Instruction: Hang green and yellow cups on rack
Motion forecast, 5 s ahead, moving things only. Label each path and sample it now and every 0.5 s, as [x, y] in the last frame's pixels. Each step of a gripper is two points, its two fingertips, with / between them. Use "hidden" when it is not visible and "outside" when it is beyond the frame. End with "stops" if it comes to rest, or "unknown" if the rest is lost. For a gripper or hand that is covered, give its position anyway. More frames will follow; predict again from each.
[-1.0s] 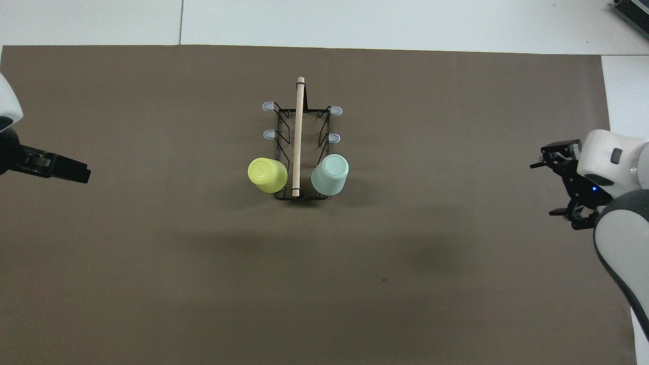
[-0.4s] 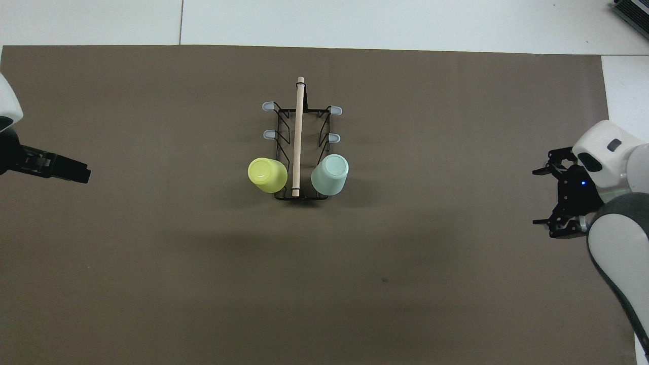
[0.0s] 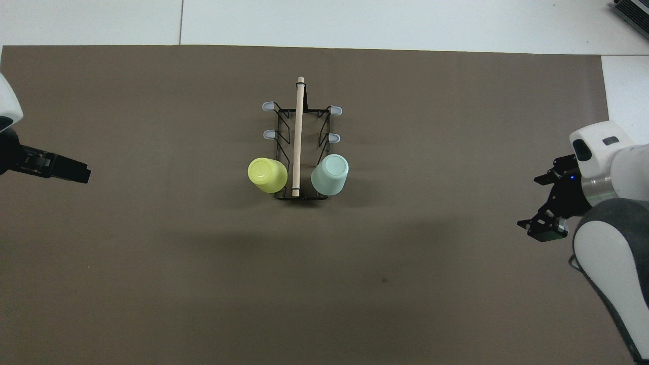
robot's right gripper: [539, 183]/[522, 223] [535, 192]/[503, 219] [544, 197]/[503, 210] [593, 174]/[544, 183] [626, 180]/[573, 180] [646, 181]/[592, 176] [648, 179]/[593, 173] outside/[597, 171] outside/[602, 168] outside/[601, 167] [646, 171]/[591, 166]

